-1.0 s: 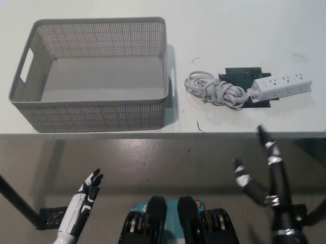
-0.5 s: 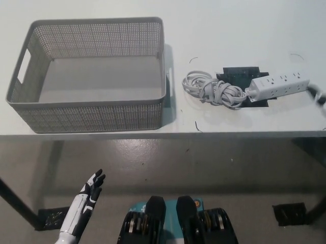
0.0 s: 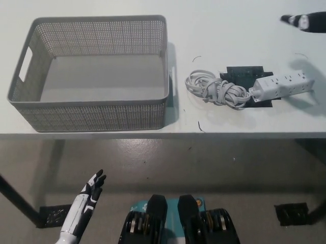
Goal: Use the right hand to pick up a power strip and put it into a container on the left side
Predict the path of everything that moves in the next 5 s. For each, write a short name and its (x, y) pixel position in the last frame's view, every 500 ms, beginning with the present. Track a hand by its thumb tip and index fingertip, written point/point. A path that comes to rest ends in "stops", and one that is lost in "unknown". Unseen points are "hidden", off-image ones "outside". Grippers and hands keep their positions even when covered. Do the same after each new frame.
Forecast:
white power strip with bundled cord: (249, 89) (249, 89) (249, 89) (249, 89) (246, 90) (235, 87) (230, 86) (232, 78) (234, 43) (252, 6) hidden
left robot hand: (102, 170)/(106, 176) (102, 171)/(106, 176) (100, 168)/(103, 174) (99, 166)/(103, 172) (99, 165)/(103, 171) (100, 168)/(103, 174) (100, 167)/(103, 173) (100, 166)/(104, 172) (100, 166)/(104, 172) (101, 168)/(104, 174) (101, 179)/(104, 185)
right robot hand: (281, 18)/(301, 0) (250, 64)/(235, 12) (248, 84)/(222, 52) (243, 107)/(220, 76) (239, 112)/(220, 80) (231, 98)/(224, 71) (229, 97)/(225, 69) (231, 86)/(221, 51) (236, 42)/(227, 24) (244, 0)/(239, 0) outside

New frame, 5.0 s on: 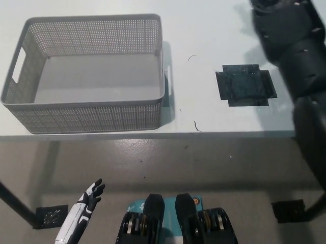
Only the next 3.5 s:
white power strip with bundled cord: hidden hidden (111, 4) (115, 72) (119, 72) (132, 69) stops
left robot hand: (101, 179)/(104, 185) (105, 181)/(109, 187) (116, 174)/(119, 180) (118, 171)/(121, 177) (119, 167)/(123, 174) (121, 159)/(126, 167) stops
right robot hand: outside outside outside (110, 54)/(115, 6) (117, 58)/(114, 20) (142, 72)/(133, 37) (147, 50)/(140, 0) (187, 28)/(188, 0)

